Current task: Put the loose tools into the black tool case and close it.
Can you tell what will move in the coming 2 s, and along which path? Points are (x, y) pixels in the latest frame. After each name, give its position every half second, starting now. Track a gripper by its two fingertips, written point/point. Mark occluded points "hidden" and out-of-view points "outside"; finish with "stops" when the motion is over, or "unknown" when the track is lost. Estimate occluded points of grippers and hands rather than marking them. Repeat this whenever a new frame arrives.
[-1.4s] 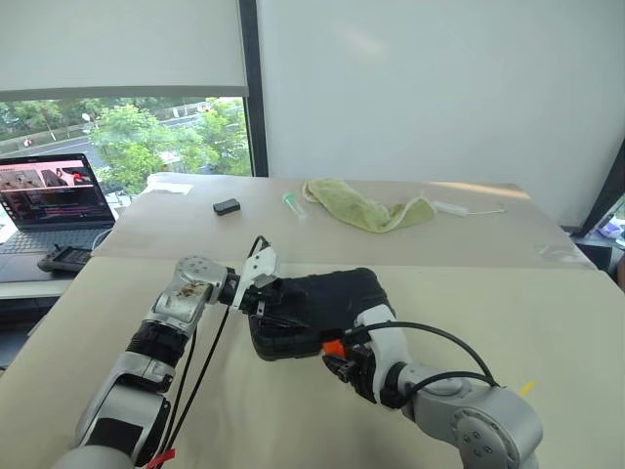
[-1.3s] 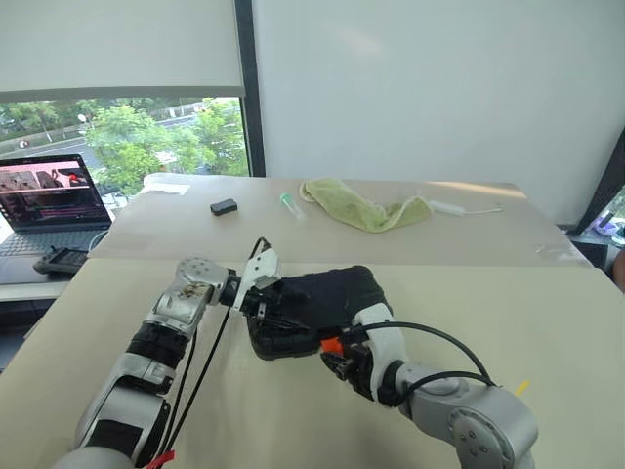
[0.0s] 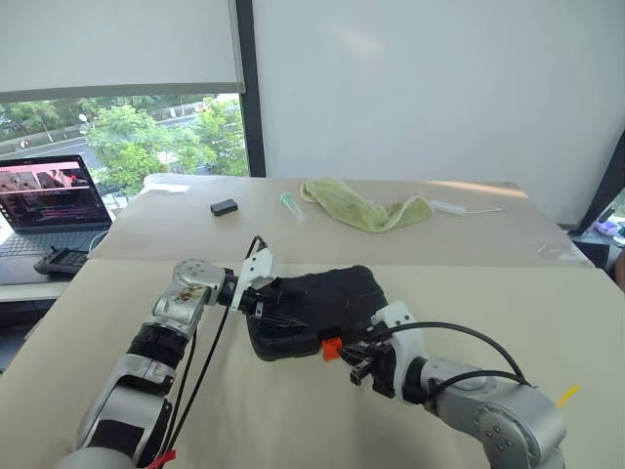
left gripper: (308, 325)/(306, 293) (305, 328)/(304, 296) (302, 332)/(301, 299) (298, 337)/(296, 302) (265, 346)/(253, 308)
right gripper: (339, 353)/(344, 348) (333, 351)/(338, 346) (326, 348)/(331, 344) (325, 341)/(331, 335) (405, 381)/(433, 349)

